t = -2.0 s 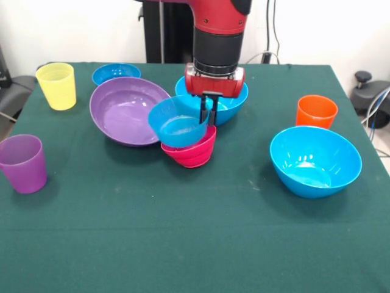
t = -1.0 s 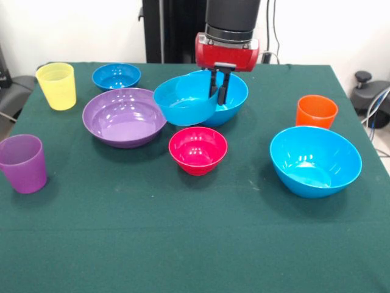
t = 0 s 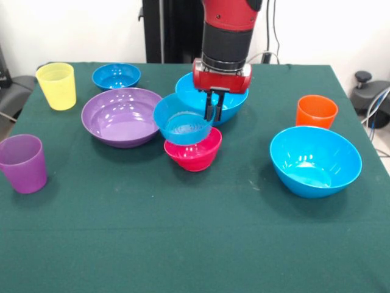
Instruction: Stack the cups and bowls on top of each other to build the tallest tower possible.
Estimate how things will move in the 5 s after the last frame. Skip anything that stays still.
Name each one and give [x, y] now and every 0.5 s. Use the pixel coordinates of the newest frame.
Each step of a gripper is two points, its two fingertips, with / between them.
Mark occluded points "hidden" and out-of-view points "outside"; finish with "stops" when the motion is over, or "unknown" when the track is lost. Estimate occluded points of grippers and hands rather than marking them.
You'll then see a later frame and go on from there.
translucent blue bowl: [184, 119] [182, 119] [190, 119] [197, 119] [194, 98] [181, 104] [180, 121] [182, 127] [185, 128] [192, 129] [194, 130]
pink bowl: [193, 148] [189, 143] [191, 140] [191, 152] [194, 153] stops
robot gripper: [208, 120]/[216, 121] [205, 122]/[214, 124] [213, 124]/[222, 126] [221, 120]/[231, 121] [221, 98]/[231, 104] [208, 104]/[218, 110] [206, 122]/[216, 128] [206, 129]/[217, 134] [210, 130]/[220, 134] [216, 132]/[227, 135] [217, 134]/[228, 137]

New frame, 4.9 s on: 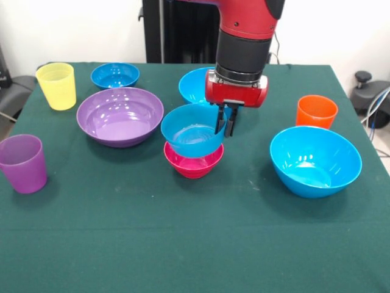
translucent blue bowl: [194, 130] [193, 132] [193, 134] [194, 142] stops
robot gripper: [218, 134]/[228, 137] [217, 135]/[227, 138] [216, 136]/[229, 139] [210, 138]/[235, 141] [207, 138]/[238, 141] [207, 130]/[237, 135] [203, 100]/[235, 104] [198, 75]/[230, 80] [204, 72]/[234, 77] [210, 80]/[239, 83] [217, 91]/[244, 94]

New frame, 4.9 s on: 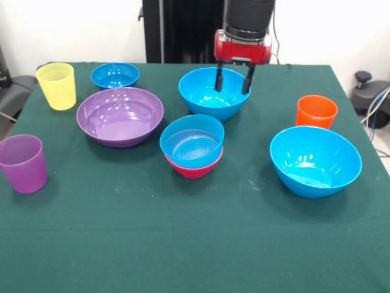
large blue bowl: [214, 95] [214, 95] [214, 95] [214, 95] [214, 95] [215, 93] [218, 87] [218, 84] [214, 85] stops
robot gripper: [218, 91]/[245, 94] [213, 92]/[240, 96] [214, 94]/[240, 97] [223, 92]/[250, 95] [234, 88]/[262, 91] [235, 98]/[262, 101] [229, 111]/[255, 114] [224, 116]/[250, 119] [225, 108]/[252, 112] [225, 94]/[254, 98] [222, 79]/[250, 84]

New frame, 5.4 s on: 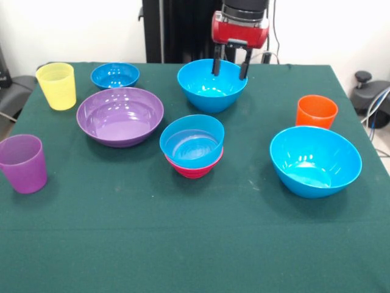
large blue bowl: [212, 85] [212, 83] [212, 82] [210, 82] [204, 84] [195, 82] [190, 79] [191, 77] [189, 73] [187, 71] [189, 69]
robot gripper: [215, 76]/[243, 80] [212, 91]/[238, 95] [212, 92]/[238, 96] [214, 91]/[239, 95] [217, 84]/[240, 91] [209, 82]/[229, 91] [204, 81]/[223, 90] [206, 79]/[225, 87] [210, 76]/[221, 84] [210, 72]/[218, 82] [213, 64]/[219, 75]

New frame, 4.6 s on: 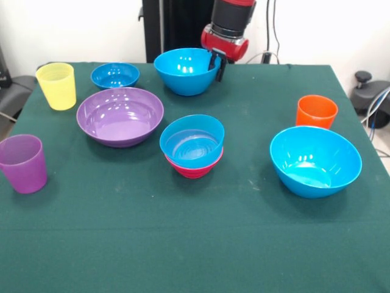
large blue bowl: [187, 71] [189, 68] [190, 60] [191, 56] [192, 51] [193, 41] [186, 46] [182, 70] [188, 91] [192, 98] [193, 98]
robot gripper: [210, 71]/[218, 81] [213, 63]/[219, 74] [215, 55]/[221, 66] [217, 50]/[223, 61] [220, 45]/[226, 57] [223, 36]/[229, 48] [218, 40]/[225, 51] [215, 64]/[223, 74] [221, 86]/[229, 96] [224, 93]/[233, 103] [225, 93]/[234, 103]

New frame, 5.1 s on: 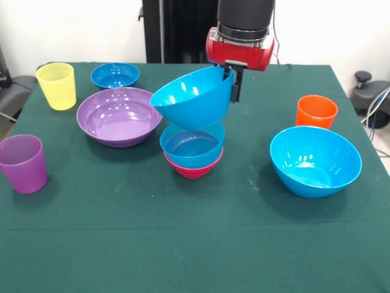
large blue bowl: [193, 98] [187, 117] [182, 126] [180, 128] [179, 128] [179, 127] [182, 127] [192, 125] [195, 125] stops
robot gripper: [225, 93]/[235, 103] [220, 114]/[230, 122] [213, 133]/[224, 142] [211, 136]/[222, 144] [211, 136]/[222, 144] [211, 135]/[222, 143] [210, 135]/[226, 143] [206, 137]/[238, 143] [214, 133]/[246, 138] [207, 94]/[240, 98] [206, 44]/[241, 47]

